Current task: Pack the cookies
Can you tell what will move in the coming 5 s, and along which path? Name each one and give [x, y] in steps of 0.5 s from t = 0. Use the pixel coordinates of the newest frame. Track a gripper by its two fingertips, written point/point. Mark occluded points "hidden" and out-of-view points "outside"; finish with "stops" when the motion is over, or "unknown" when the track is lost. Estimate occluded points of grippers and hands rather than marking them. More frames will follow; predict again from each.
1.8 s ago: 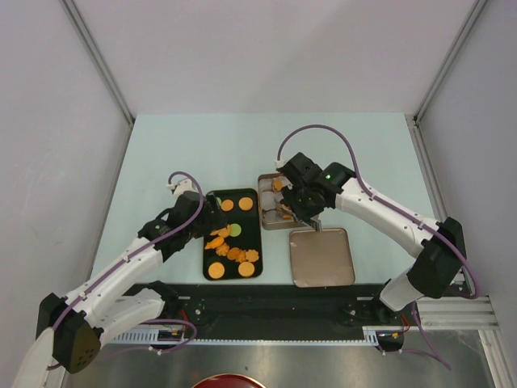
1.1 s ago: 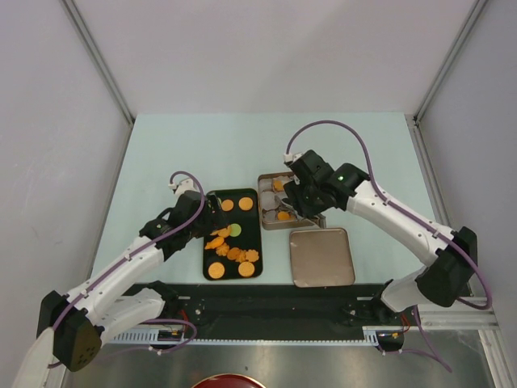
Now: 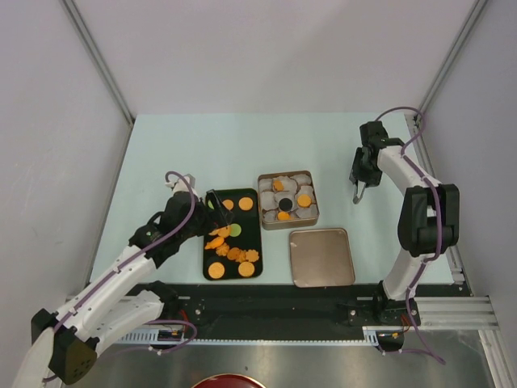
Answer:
brown square tin lid: [322, 257] [322, 257] [322, 257] [322, 257] [322, 257] [322, 257] [315, 253] [306, 251] [300, 231] [299, 227] [295, 224]
metal tongs: [360, 173] [366, 182] stops
robot's left gripper: [207, 222]/[231, 213] [207, 223]/[231, 214] [213, 224]/[237, 217] [246, 234]/[271, 236] [244, 230]/[270, 230] [243, 232]/[268, 232] [242, 232]/[267, 231] [237, 233]/[263, 232] [242, 218]/[268, 217] [234, 203]/[260, 201] [245, 201]/[267, 201]
robot's right gripper: [356, 182]/[367, 185] [357, 185]/[374, 190] [358, 165]/[384, 174] [342, 177]/[355, 181] [347, 228]/[359, 230] [344, 240]/[354, 242] [345, 242]/[345, 242] [338, 242]/[338, 242] [332, 217]/[332, 217] [332, 213]/[332, 213] [326, 209]/[326, 209]

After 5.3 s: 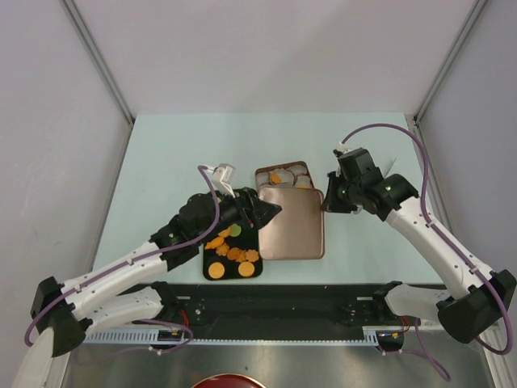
brown square tin lid: [292, 224] [287, 224] [271, 192] [253, 175] [249, 173] [264, 184] [268, 186] [274, 190] [283, 189] [300, 167] [313, 155]
robot's left gripper: [263, 203]/[280, 206] [275, 209]/[276, 210] [259, 181]/[261, 181] [240, 154]/[243, 155] [262, 174]/[264, 175] [276, 184]/[277, 185] [284, 191]/[285, 192] [288, 193]/[288, 194] [288, 188]/[291, 199] [275, 184]/[281, 198] [249, 177]/[260, 192]
robot's right gripper: [323, 208]/[323, 208] [318, 207]/[323, 207] [324, 185]/[353, 188] [324, 170]/[348, 179] [301, 161]/[318, 170] [293, 158]/[305, 166] [285, 163]/[293, 168] [287, 170]/[290, 172] [298, 168]/[300, 170] [316, 146]/[316, 148] [331, 129]/[332, 131]

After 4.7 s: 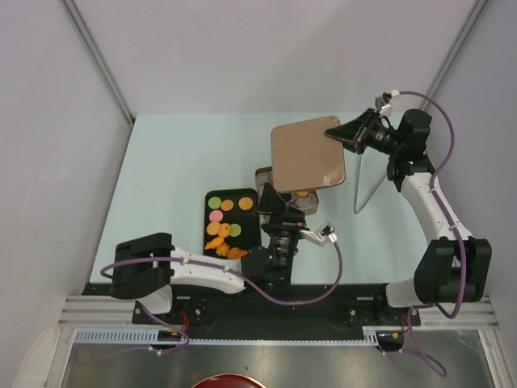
brown square tin lid: [308, 154] [315, 156] [315, 151] [306, 145] [309, 146] [307, 159] [305, 167] [305, 176] [301, 180] [296, 182] [294, 184]
robot's left gripper: [269, 183]/[276, 197] [245, 178]/[257, 193] [190, 164]/[218, 171] [186, 136]/[223, 133] [177, 60]/[219, 57] [240, 161]/[260, 156] [251, 167]/[264, 161] [253, 181]/[265, 174] [255, 187]/[266, 180] [256, 189]/[264, 184] [256, 192]/[262, 188]
robot's right gripper: [326, 132]/[326, 134] [330, 134]/[331, 136] [331, 130]/[331, 131] [324, 124]/[324, 125] [326, 124]/[327, 125] [320, 140]/[320, 141] [318, 149]/[317, 151] [317, 158]/[317, 160] [314, 164]/[315, 165] [308, 166]/[308, 167] [306, 170]/[307, 171]

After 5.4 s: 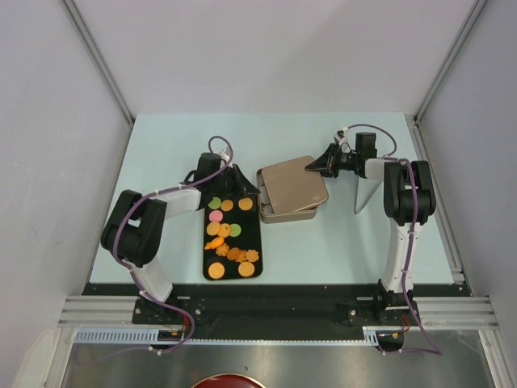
robot's left gripper: [258, 192]/[259, 191] [253, 197]/[258, 194] [254, 196]/[257, 194] [255, 196]/[258, 194] [255, 197]/[258, 194] [255, 197]/[258, 194] [255, 197]/[259, 195] [254, 195]/[257, 193] [254, 199]/[257, 198] stops
robot's right gripper: [307, 170]/[308, 171] [308, 170]/[308, 171] [307, 170]/[308, 171] [304, 157]/[313, 168] [313, 168]/[328, 180] [327, 141]/[346, 150] [344, 140]/[344, 140] [330, 169]/[330, 169] [319, 174]/[319, 174] [318, 183]/[318, 183] [325, 170]/[325, 170]

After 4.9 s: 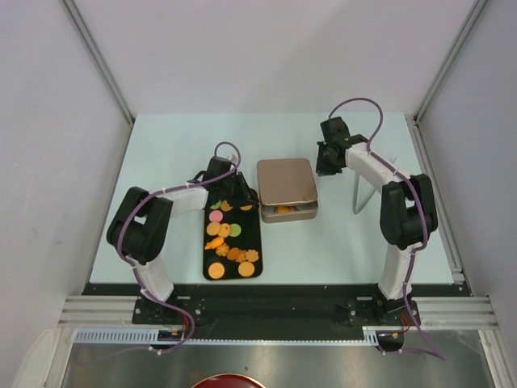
brown square tin lid: [287, 182] [287, 182] [287, 182] [288, 185] [290, 190] stops
robot's left gripper: [255, 202]/[258, 201] [254, 204]/[257, 203] [254, 203]/[257, 201] [254, 203]/[257, 201] [255, 203]/[257, 201] [255, 203]/[258, 201] [254, 203]/[257, 201] [254, 203]/[256, 202] [255, 204]/[257, 203] [250, 205]/[257, 202] [237, 191]/[252, 184]
robot's right gripper: [321, 174]/[321, 174] [316, 120]/[316, 120] [299, 144]/[299, 144] [292, 151]/[292, 151] [292, 169]/[292, 169] [299, 151]/[299, 151] [334, 169]/[334, 169] [324, 184]/[324, 184] [318, 191]/[318, 191] stops

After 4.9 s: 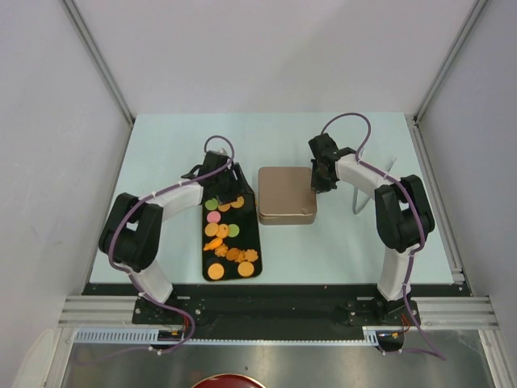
robot's left gripper: [237, 199]/[252, 192] [249, 182]/[263, 175] [259, 194]/[269, 189] [264, 187]/[268, 186] [265, 188]/[270, 185] [265, 188]/[271, 185] [265, 188]/[271, 185] [267, 186]/[269, 185] [268, 184]/[268, 184] [266, 187]/[278, 184] [266, 191]/[277, 188]
robot's right gripper: [318, 191]/[318, 191] [317, 192]/[317, 192] [317, 192]/[317, 192] [321, 192]/[321, 192] [327, 188]/[334, 190] [318, 176]/[337, 184] [306, 186]/[319, 195] stops

